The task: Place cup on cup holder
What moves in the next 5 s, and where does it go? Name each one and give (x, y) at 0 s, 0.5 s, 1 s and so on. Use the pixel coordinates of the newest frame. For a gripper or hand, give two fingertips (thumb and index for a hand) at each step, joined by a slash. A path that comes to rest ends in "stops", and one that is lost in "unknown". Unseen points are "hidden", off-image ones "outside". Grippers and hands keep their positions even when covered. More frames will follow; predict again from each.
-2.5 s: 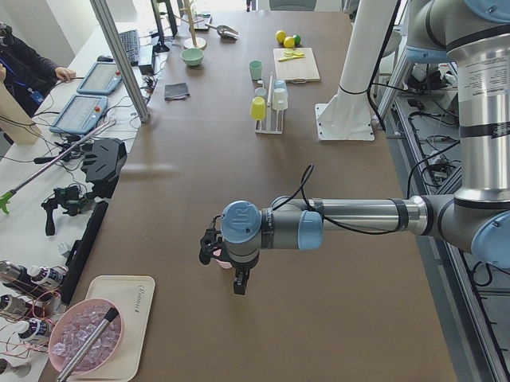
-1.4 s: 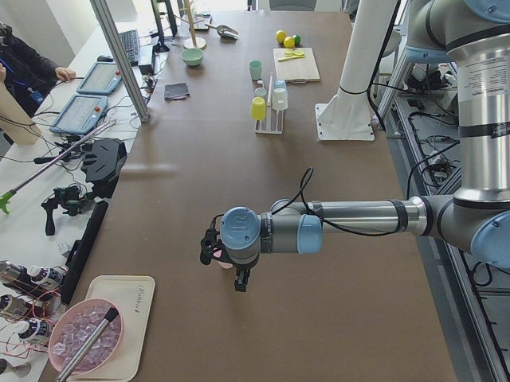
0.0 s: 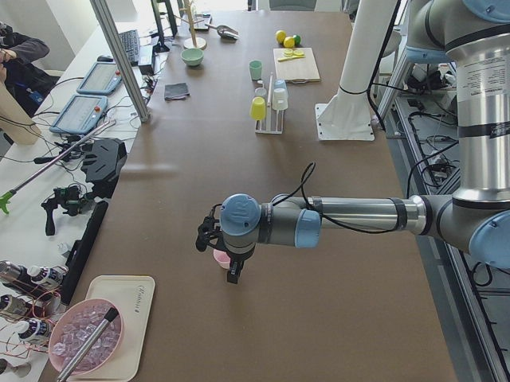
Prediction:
hand on the right: (3, 55)/(1, 50) outside outside outside outside outside outside outside (65, 78)/(72, 78) stops
robot's left gripper: (235, 275)/(244, 246) (227, 266)/(238, 238) (216, 253)/(230, 228) (214, 239)/(230, 218) (210, 232)/(230, 217) (209, 239)/(232, 229) (205, 235)/(231, 231) (211, 236)/(235, 233) (212, 242)/(237, 240) (214, 246)/(239, 244) (217, 249)/(241, 247)
robot's right gripper: (250, 12)/(250, 6) (250, 13)/(250, 7) (250, 12)/(250, 6) (247, 14)/(246, 7) (244, 25)/(241, 18) (243, 36)/(238, 28) (243, 42)/(237, 34) (242, 44)/(235, 36) (242, 50)/(236, 42) (242, 60)/(236, 51) (242, 66)/(236, 57)

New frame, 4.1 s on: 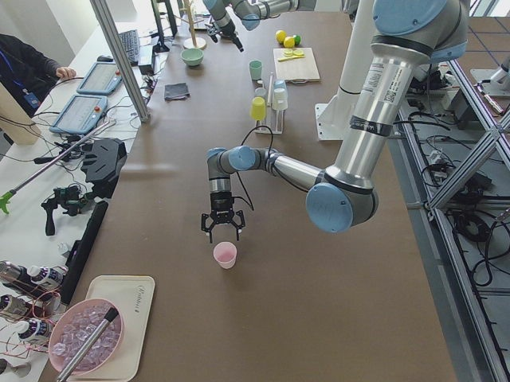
pink cup: (225, 255) (225, 255) (225, 255) (225, 255) (225, 255) (225, 256) (224, 259) (222, 261) (215, 253) (208, 244) (199, 226)
robot's left gripper: (212, 243)/(237, 241) (215, 246)/(239, 244) (217, 249)/(241, 248) (214, 254)/(238, 253) (214, 261)/(238, 260) (214, 266)/(239, 265) (214, 269)/(238, 268) (211, 270)/(235, 270) (208, 266)/(227, 267) (198, 255)/(218, 255) (185, 234)/(205, 232)
robot's right gripper: (243, 52)/(236, 43) (241, 61)/(235, 53) (243, 67)/(237, 58) (247, 68)/(240, 60) (250, 68)/(241, 61) (253, 71)/(244, 65) (254, 74)/(246, 67) (255, 73)/(248, 66) (257, 74)/(251, 66) stops

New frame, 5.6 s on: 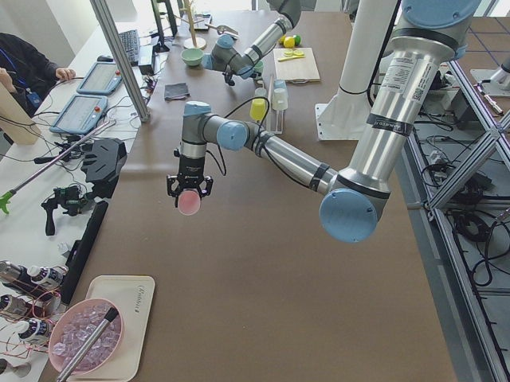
pink cup: (189, 201) (192, 179) (191, 171) (190, 165) (201, 139) (227, 121) (256, 104) (276, 86) (284, 80) (286, 82) (288, 84)
green cup: (257, 68) (257, 66) (253, 63) (249, 60) (243, 57) (235, 56) (226, 55) (226, 51) (232, 53) (241, 58) (250, 63)
hand on the right: (65, 79)/(72, 80) (65, 79)/(72, 80) (65, 79)/(72, 80) (65, 79)/(72, 80) (63, 79)/(70, 80) (35, 65)/(37, 63) (4, 49)/(1, 44) outside outside outside (2, 57)/(0, 53)
robot's left gripper: (178, 207)/(198, 207) (179, 183)/(198, 185) (180, 174)/(199, 176) (179, 164)/(197, 167) (189, 137)/(207, 141) (212, 121)/(228, 125) (245, 106)/(261, 110) (270, 83)/(287, 85) (272, 76)/(288, 77) (274, 77)/(288, 80) (277, 82)/(290, 87)
robot's right gripper: (261, 75)/(255, 68) (261, 72)/(256, 67) (259, 68)/(253, 63) (254, 63)/(247, 59) (249, 58)/(241, 54) (239, 59)/(231, 57) (231, 58)/(223, 56) (232, 53)/(223, 52) (231, 54)/(220, 52) (243, 63)/(231, 61) (257, 64)/(244, 64)

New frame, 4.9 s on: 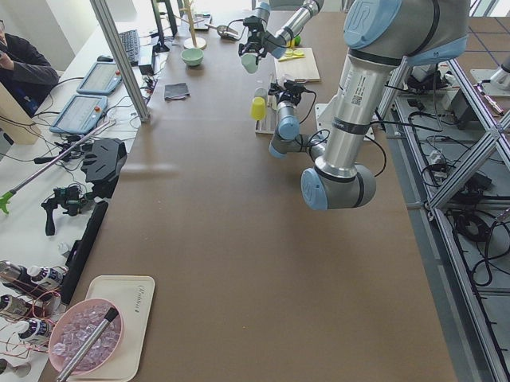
pink cup: (288, 84) (289, 87) (291, 90) (290, 91) (289, 92) (288, 93) (287, 94) (287, 94) hidden hidden hidden
green cup: (249, 63) (252, 66) (254, 69) (256, 71) (257, 73) (259, 74) (260, 75) (260, 75) (260, 80) (260, 86) hidden
robot's left gripper: (277, 81)/(290, 86) (279, 87)/(292, 91) (281, 88)/(295, 91) (281, 90)/(294, 93) (280, 91)/(294, 93) (278, 91)/(292, 94) (277, 92)/(291, 95) stops
robot's right gripper: (255, 64)/(242, 64) (260, 67)/(247, 66) (260, 71)/(248, 70) (261, 72)/(248, 71) (263, 75)/(250, 74) (265, 76)/(252, 75) (266, 77)/(253, 76) (265, 76)/(253, 75) (268, 75)/(251, 74) (265, 71)/(248, 70) (255, 55)/(240, 56)

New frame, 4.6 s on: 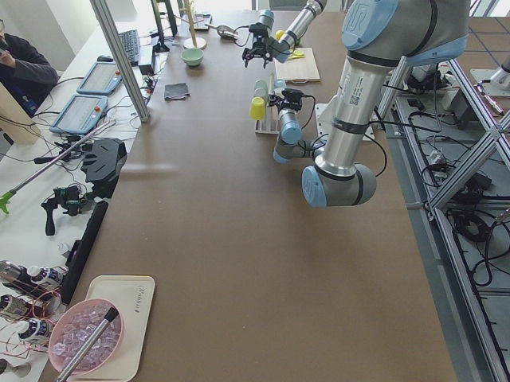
hand on the right: (3, 55)/(0, 50) (4, 50)/(1, 46) (6, 44)/(1, 41) (7, 39)/(3, 37) (10, 35)/(6, 33) (11, 36)/(6, 33) (17, 38)/(14, 35) (40, 44)/(41, 41) (63, 50)/(67, 47) (82, 50)/(90, 47) (96, 46)/(104, 43)
robot's left gripper: (274, 93)/(292, 96) (274, 93)/(292, 95) (267, 86)/(285, 89) (246, 85)/(264, 87) (225, 105)/(244, 106) (213, 130)/(231, 131) (209, 146)/(225, 142) (195, 182)/(209, 169) (202, 240)/(208, 215) (230, 264)/(232, 236) (231, 266)/(238, 239)
robot's right gripper: (263, 68)/(246, 67) (252, 49)/(238, 50) (240, 26)/(231, 27) (235, 19)/(234, 19) (236, 17)/(238, 12) (242, 14)/(247, 9) (244, 14)/(249, 9) (244, 15)/(249, 9) (243, 13)/(248, 6) stops

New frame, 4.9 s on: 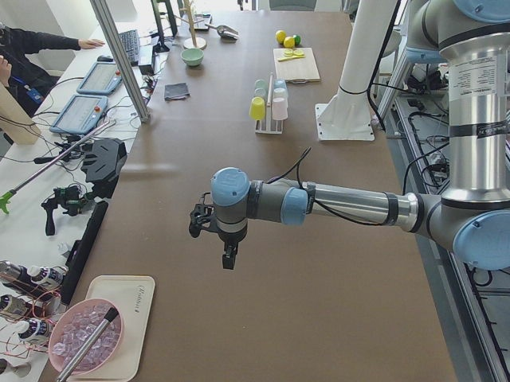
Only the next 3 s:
robot's left gripper: (230, 264)/(236, 236) (231, 272)/(241, 245) (231, 278)/(241, 251) (229, 279)/(239, 252) (225, 277)/(236, 250) stops

